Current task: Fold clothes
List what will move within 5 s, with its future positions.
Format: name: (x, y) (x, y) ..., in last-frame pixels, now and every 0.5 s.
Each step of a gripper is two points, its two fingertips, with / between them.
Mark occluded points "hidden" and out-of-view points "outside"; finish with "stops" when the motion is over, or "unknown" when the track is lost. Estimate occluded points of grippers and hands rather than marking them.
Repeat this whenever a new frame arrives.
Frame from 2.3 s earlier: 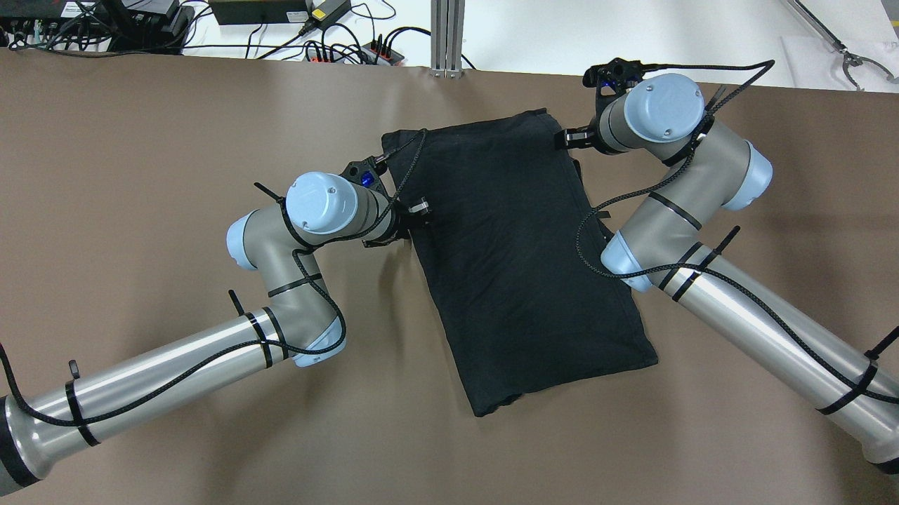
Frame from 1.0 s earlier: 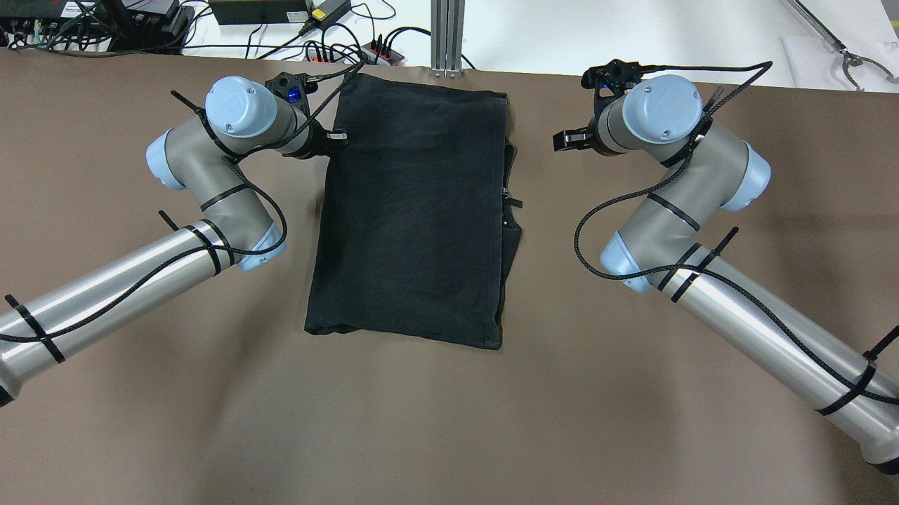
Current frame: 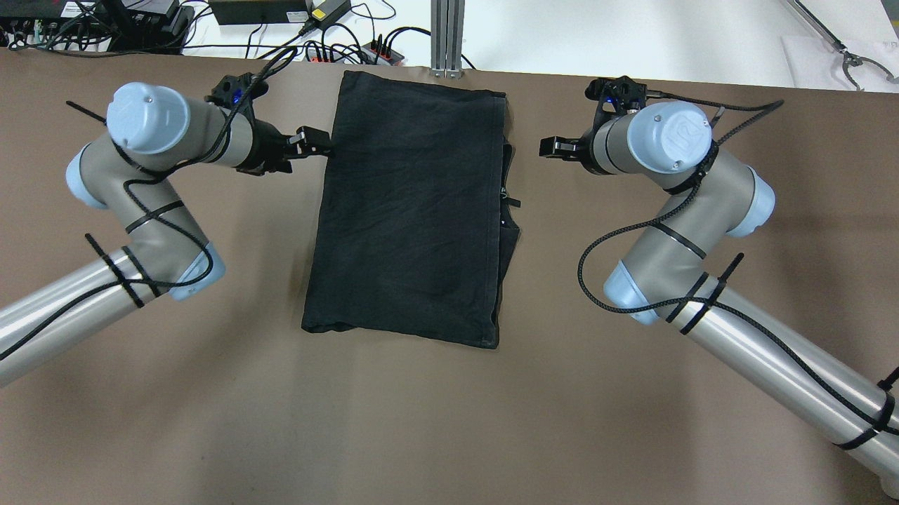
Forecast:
robot's left gripper: (294, 170)/(332, 156) (294, 265)/(330, 243) (310, 315)/(346, 292) (309, 326)/(344, 303) (298, 327)/(335, 303) (285, 334)/(322, 311) (300, 327)/(336, 304) (300, 320)/(335, 297) (302, 319)/(337, 296) (311, 326)/(347, 303) (302, 325)/(336, 302)
robot's right gripper: (549, 153)/(594, 160) (518, 178)/(558, 202) (510, 180)/(545, 210) (510, 183)/(545, 214) (510, 185)/(546, 215) (510, 189)/(546, 218) stops

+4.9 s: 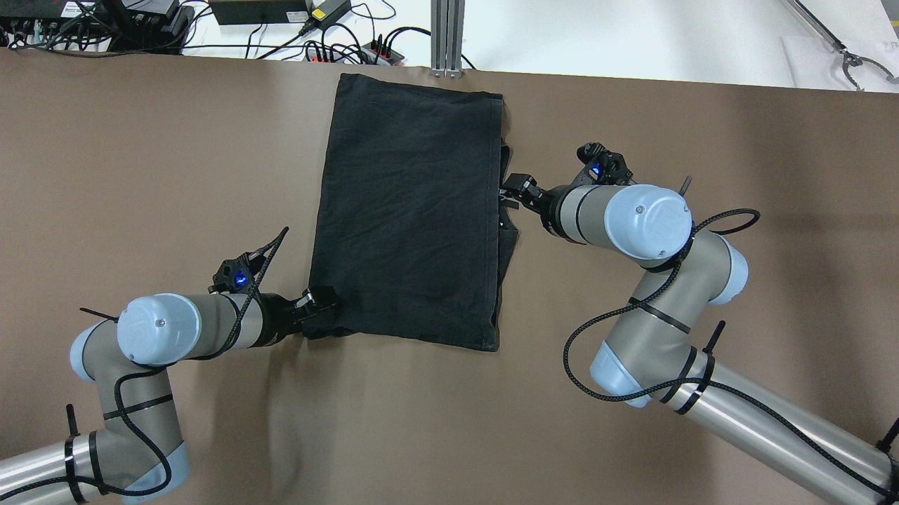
robot's left gripper: (307, 325)/(341, 303) (309, 325)/(341, 299) (308, 323)/(339, 296) (304, 323)/(333, 298) (311, 325)/(331, 308) (322, 319)/(323, 319) stops
robot's right gripper: (510, 192)/(545, 222) (510, 192)/(545, 222) (510, 193)/(545, 222) (510, 193)/(545, 222) (510, 193)/(546, 222) (505, 200)/(540, 231) (486, 273)/(519, 304) (479, 296)/(511, 326) (484, 297)/(508, 320) (487, 277)/(511, 301) (481, 265)/(505, 289)

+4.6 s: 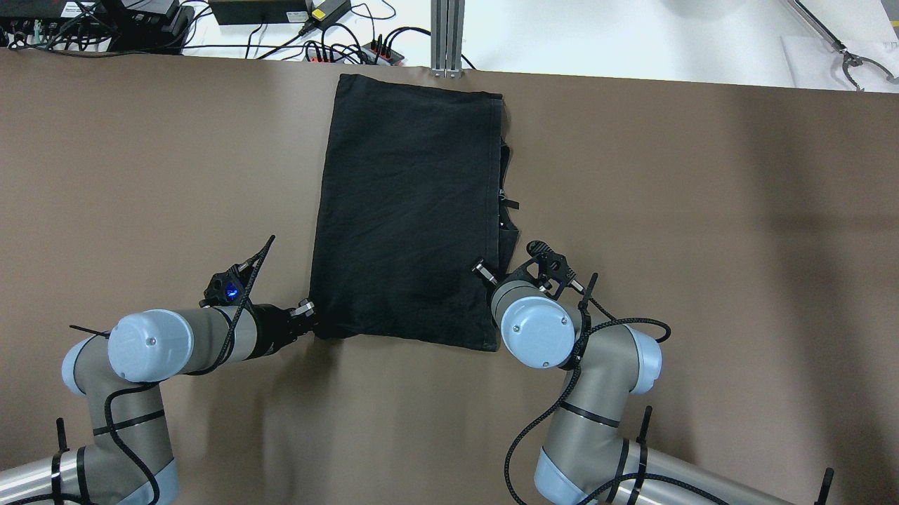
robot's left gripper: (323, 322)/(324, 321) (322, 322)/(323, 322) (322, 322)/(323, 322) (329, 320)/(330, 320) (334, 319)/(335, 318) (334, 317)/(335, 316) (334, 298)/(345, 290) (300, 260)/(336, 239) (243, 182)/(285, 169) (139, 117)/(190, 124) outside
robot's right gripper: (486, 271)/(511, 296) (480, 265)/(503, 289) (487, 284)/(490, 286) (492, 280)/(493, 282) (492, 280)/(493, 282) (492, 280)/(493, 282) (492, 280)/(495, 284) (479, 266)/(509, 299) stops

